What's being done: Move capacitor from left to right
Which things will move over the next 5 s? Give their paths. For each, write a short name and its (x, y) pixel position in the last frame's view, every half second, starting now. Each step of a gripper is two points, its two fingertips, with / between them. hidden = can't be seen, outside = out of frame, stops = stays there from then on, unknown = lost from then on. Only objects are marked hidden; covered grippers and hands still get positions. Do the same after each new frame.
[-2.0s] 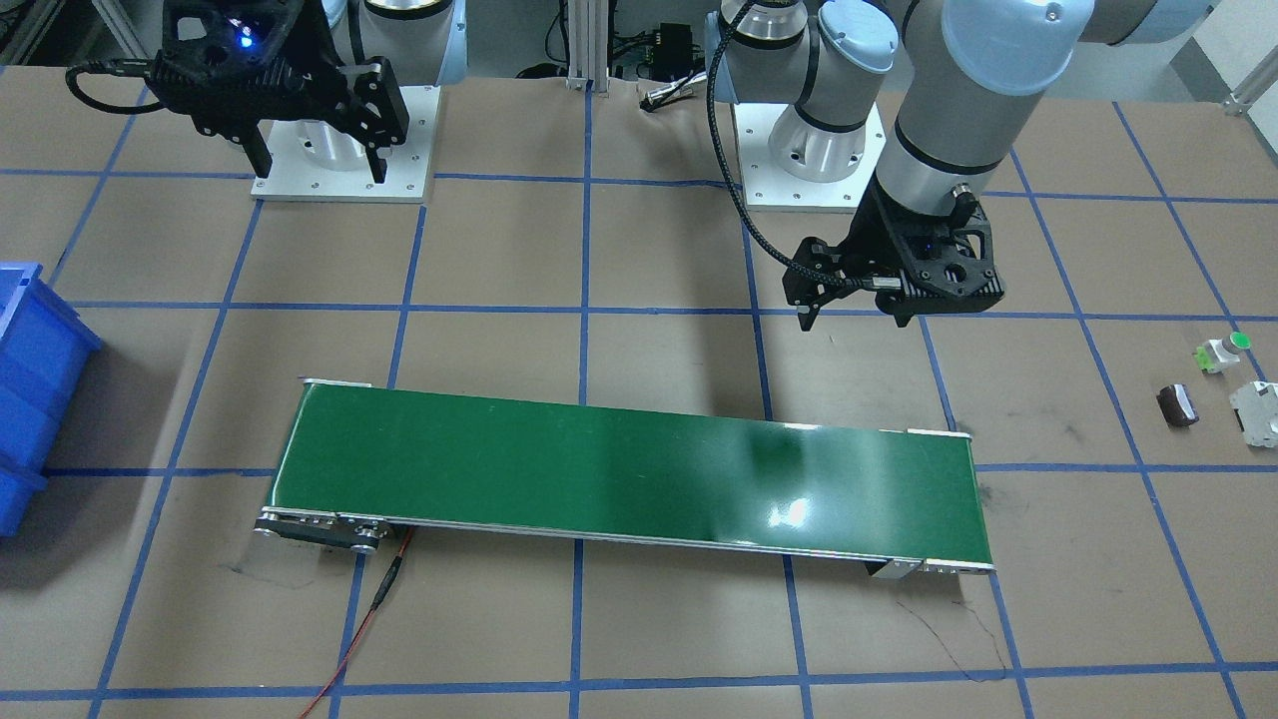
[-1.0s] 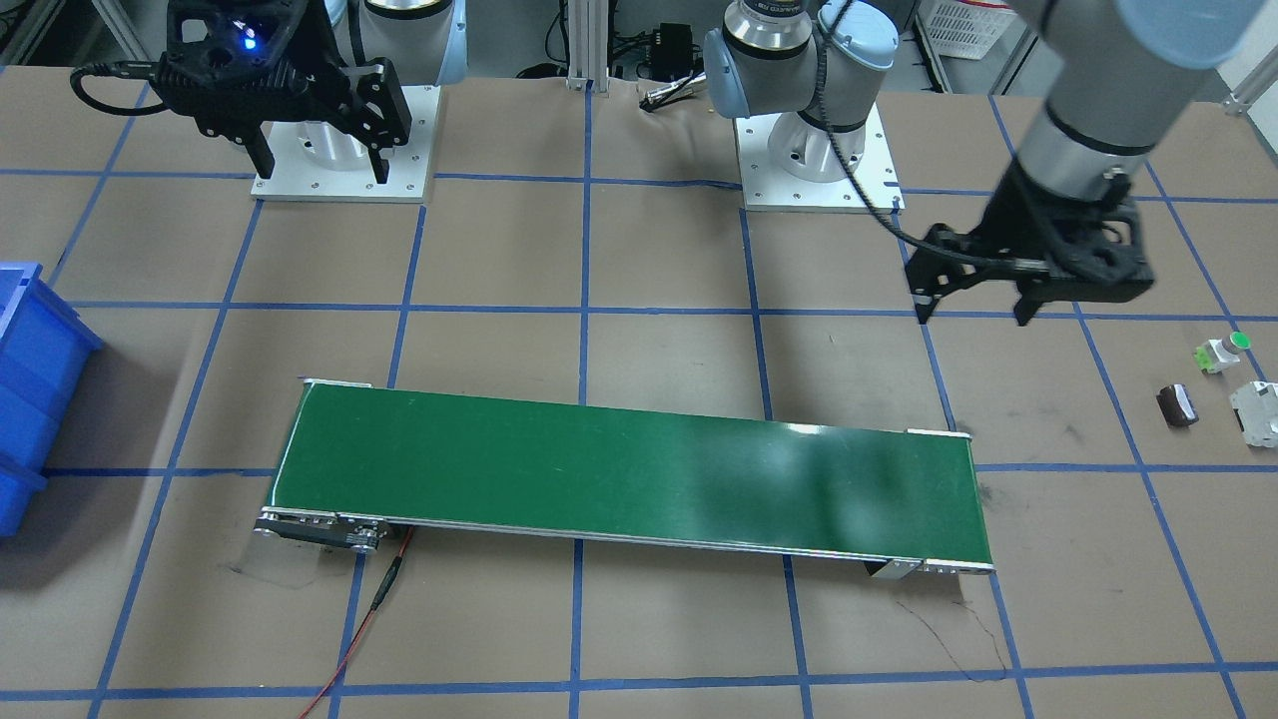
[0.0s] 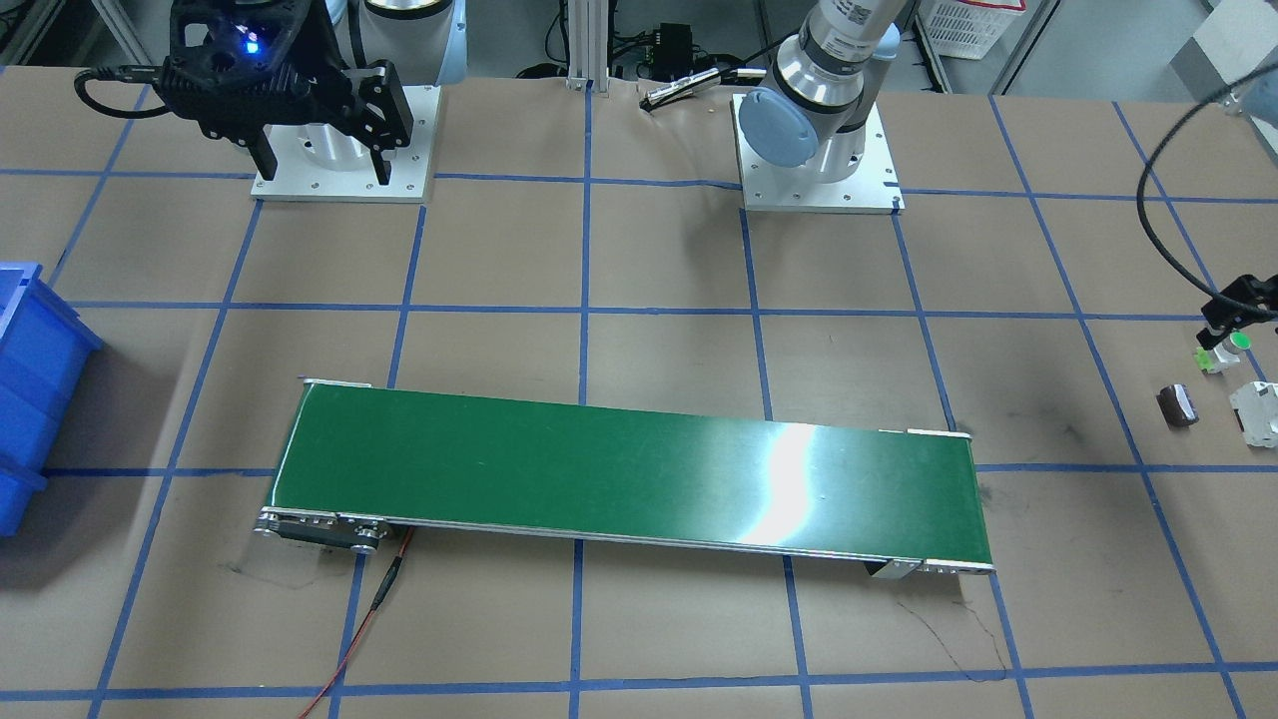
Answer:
small dark capacitor: (1178, 405) (1178, 405) (1178, 405) (1178, 405) (1188, 410) (1206, 418) (1225, 426) (1181, 446) (1095, 474) (1008, 503) (964, 515)
robot's left gripper: (1274, 339)/(1201, 344) (1248, 369)/(1188, 376) (1225, 387)/(1169, 394) (1206, 396)/(1152, 402) (1190, 401)/(1147, 405) (1188, 392)/(1167, 393) (1243, 399)/(1216, 399) (1157, 463)/(1125, 460) (1032, 496)/(1001, 493) (990, 501)/(962, 500) (969, 502)/(944, 503)

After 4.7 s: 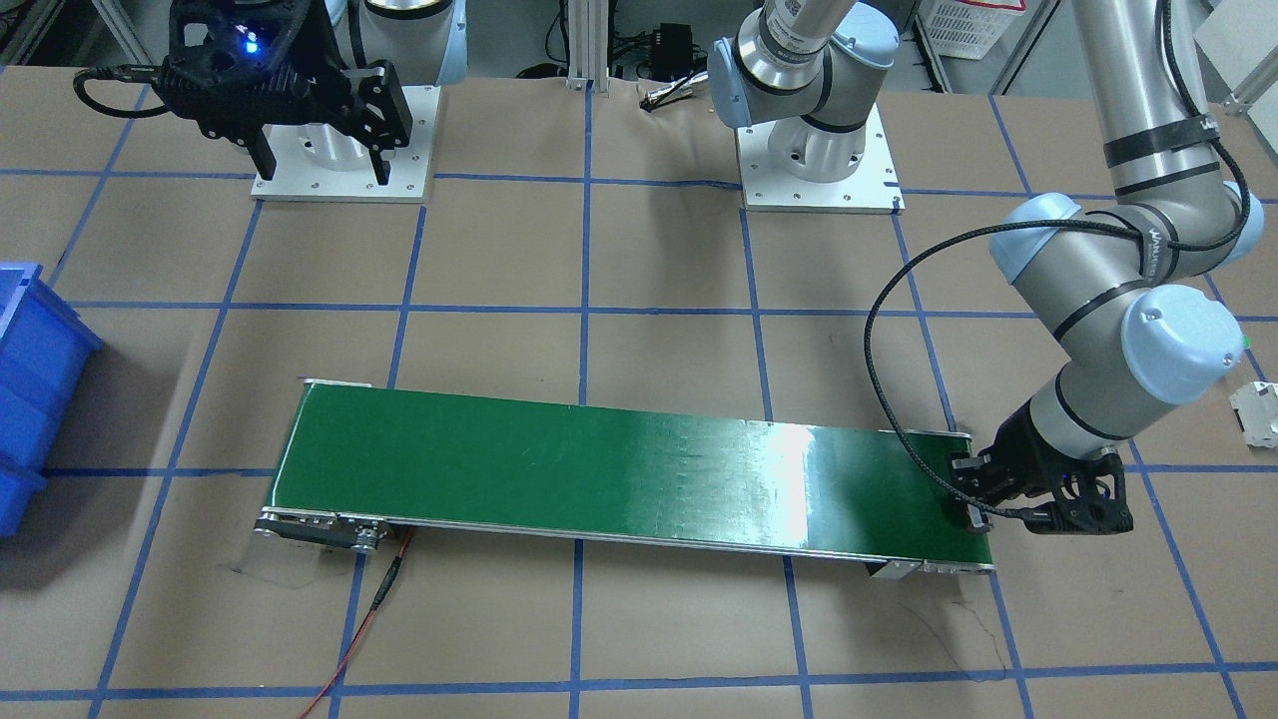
small dark capacitor: (977, 513) (956, 516) (926, 514) (887, 507) (849, 501) (812, 498) (775, 495) (738, 492) (702, 489) (665, 485) (630, 482)
robot's left gripper: (980, 502)/(954, 501) (962, 502)/(935, 502) (978, 455)/(900, 454) (980, 342)/(892, 343) (934, 310)/(843, 306) (921, 309)/(830, 302) (919, 309)/(829, 303) stops
robot's right gripper: (381, 178)/(276, 172) (381, 178)/(276, 172) (382, 178)/(277, 173) (383, 178)/(279, 173) (383, 178)/(279, 173) (383, 178)/(279, 173) (384, 194)/(280, 189) (403, 291)/(306, 286) (419, 389)/(331, 385) (416, 423)/(337, 426) (418, 437)/(339, 444)

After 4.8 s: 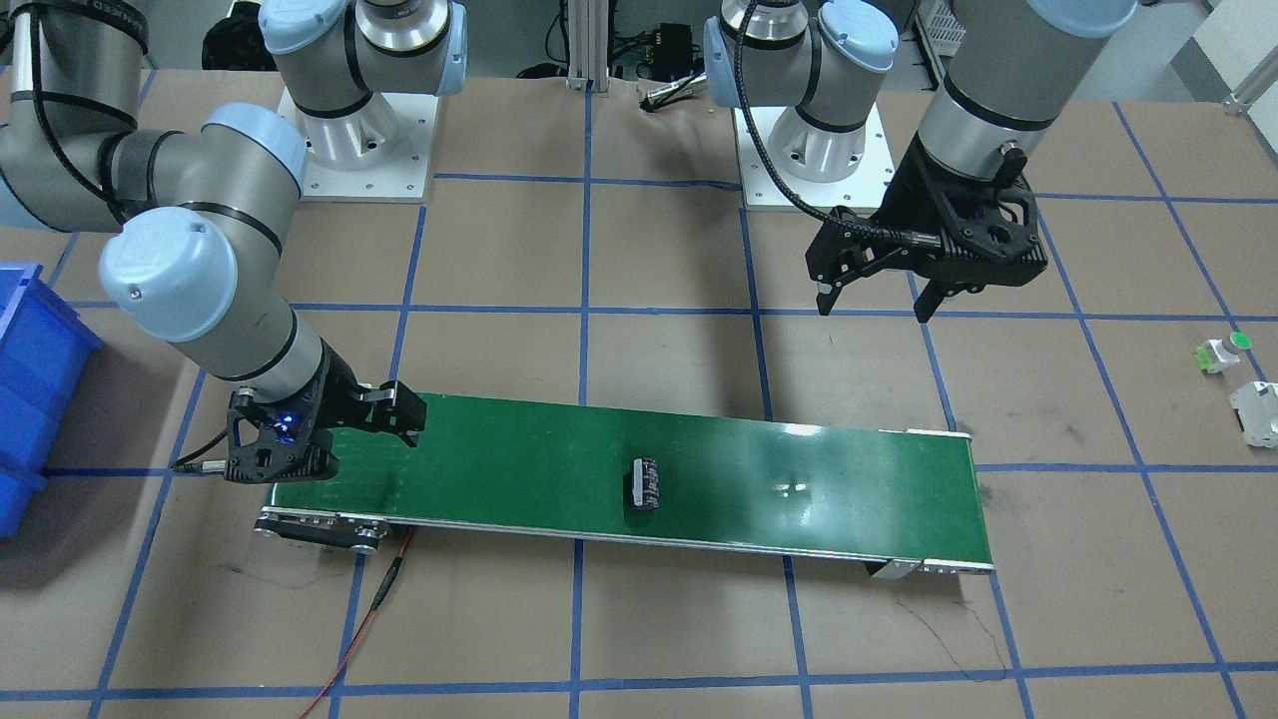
small dark capacitor: (643, 483) (609, 481) (574, 478) (539, 475) (491, 472) (451, 468) (393, 464) (306, 459) hidden hidden hidden
robot's right gripper: (412, 436)/(333, 441) (431, 433)/(353, 445) (435, 431)/(358, 444) (446, 432)/(372, 441) (462, 434)/(389, 439) (473, 447)/(407, 451) (438, 445)/(410, 448) (312, 437)/(280, 438) (34, 398)/outside outside outside

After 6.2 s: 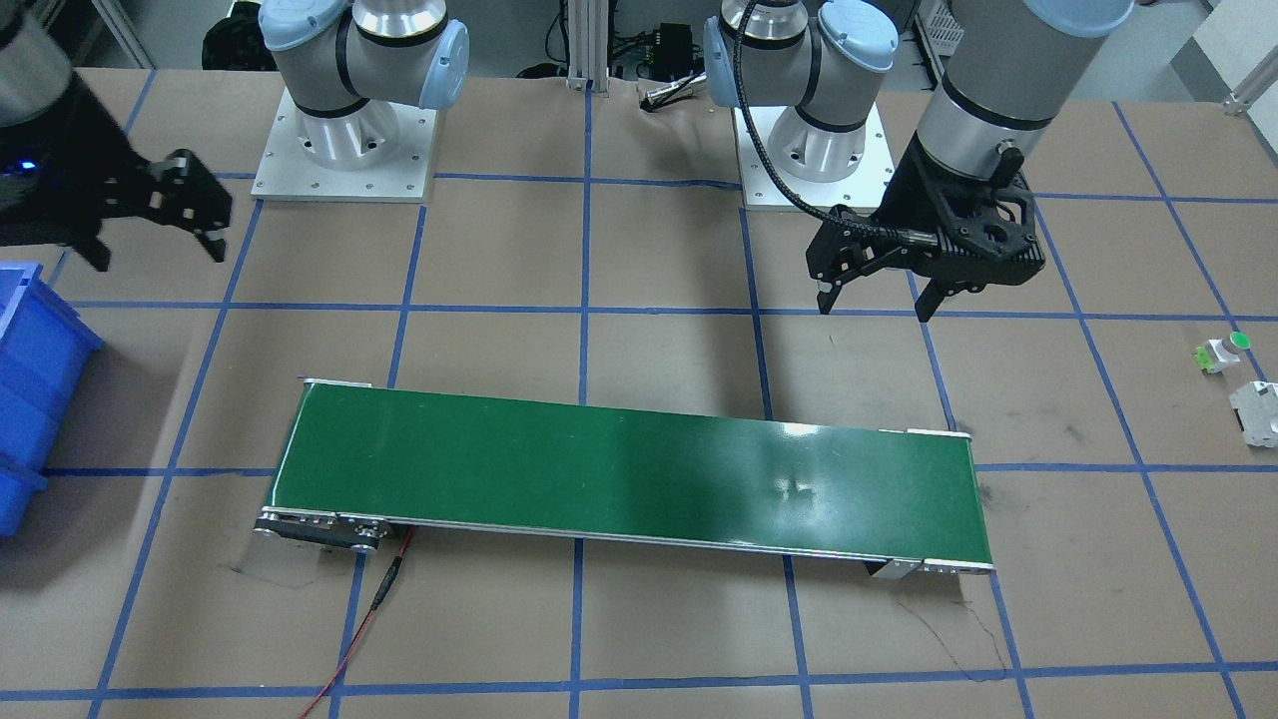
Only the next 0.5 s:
robot's right gripper: (250, 247)/(143, 253) (400, 233)/(297, 234)

